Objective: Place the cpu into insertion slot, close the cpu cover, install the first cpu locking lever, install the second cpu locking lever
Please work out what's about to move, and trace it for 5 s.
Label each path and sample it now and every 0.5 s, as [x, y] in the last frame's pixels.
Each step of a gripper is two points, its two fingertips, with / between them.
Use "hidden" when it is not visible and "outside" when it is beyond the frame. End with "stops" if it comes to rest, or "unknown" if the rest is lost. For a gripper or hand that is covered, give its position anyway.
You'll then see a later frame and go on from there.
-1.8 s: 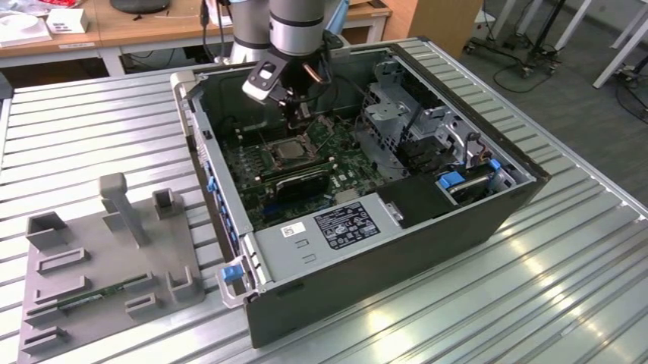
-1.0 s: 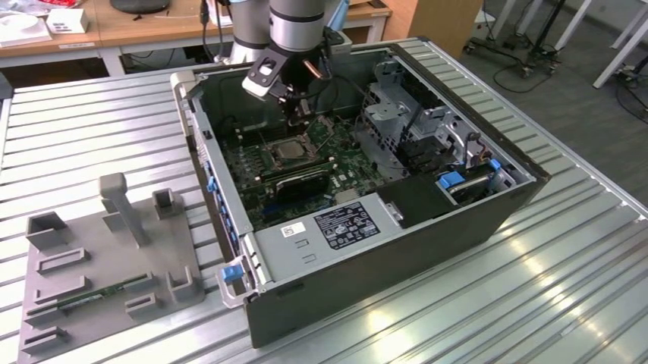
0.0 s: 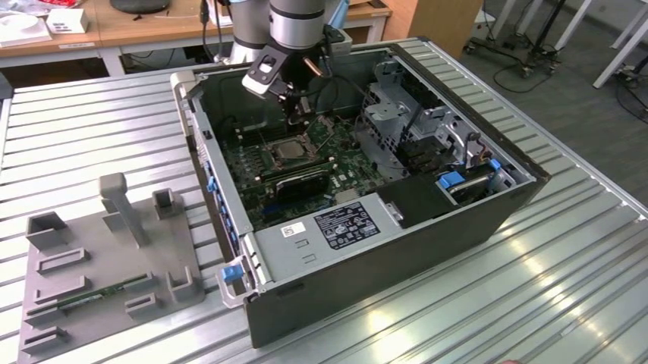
gripper: [294, 134]/[294, 133] [294, 132]/[294, 132] [294, 129]/[294, 128] [294, 127]/[294, 127] [294, 127]/[294, 127] [295, 127]/[295, 127] [295, 127]/[295, 127] [296, 127]/[295, 126] [296, 127]/[296, 126] [298, 126]/[298, 126] [303, 125]/[303, 125]

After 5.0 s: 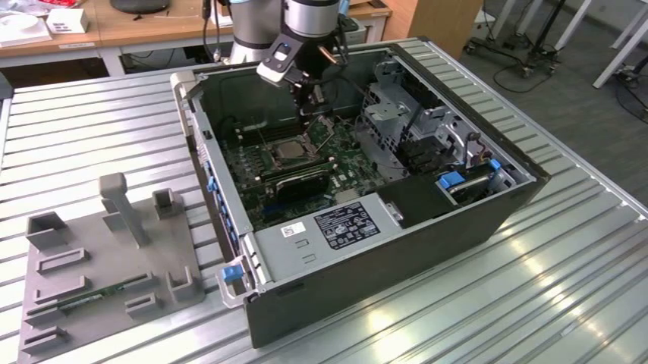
gripper: [303, 125]/[303, 125] [309, 124]/[309, 123] [314, 122]/[314, 122] [317, 122]/[317, 122] [317, 122]/[317, 121] [318, 121]/[318, 121] [320, 121]/[320, 121] stops

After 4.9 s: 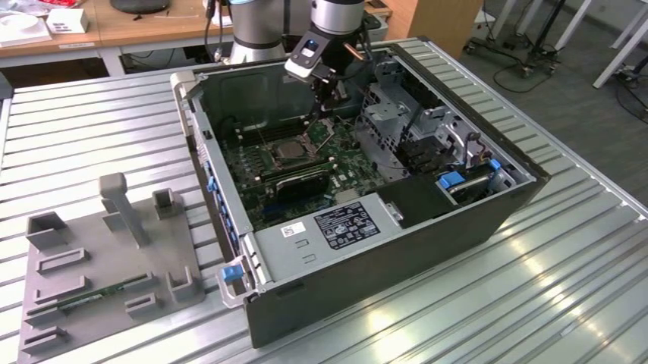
gripper: [324, 120]/[324, 120] [324, 120]/[324, 120] [324, 120]/[324, 120] [325, 120]/[325, 119] [328, 119]/[328, 119] [332, 118]/[331, 118] [335, 117]/[335, 117] [338, 117]/[338, 116] stops

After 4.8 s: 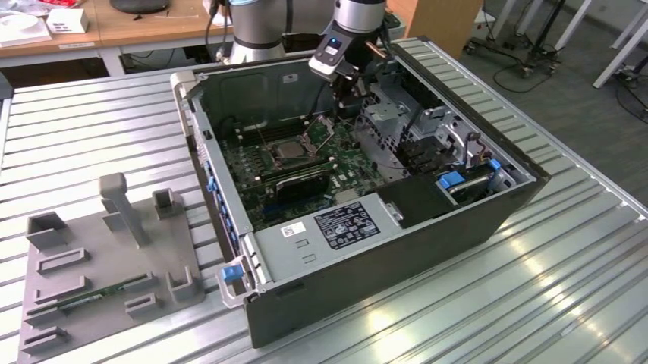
metal CPU socket cover: [320, 133] [320, 133] [320, 133] [320, 133] [320, 133] [320, 133] [319, 133] [318, 132] [315, 132] [309, 136] [302, 141]
gripper: [341, 116]/[341, 116] [341, 119]/[340, 118] [340, 121]/[340, 121] [340, 121]/[340, 121] [340, 121]/[340, 121] [340, 122]/[340, 122] [338, 123]/[338, 123] [335, 124]/[335, 124] [330, 126]/[330, 125] [325, 127]/[325, 127] [319, 129]/[319, 129]

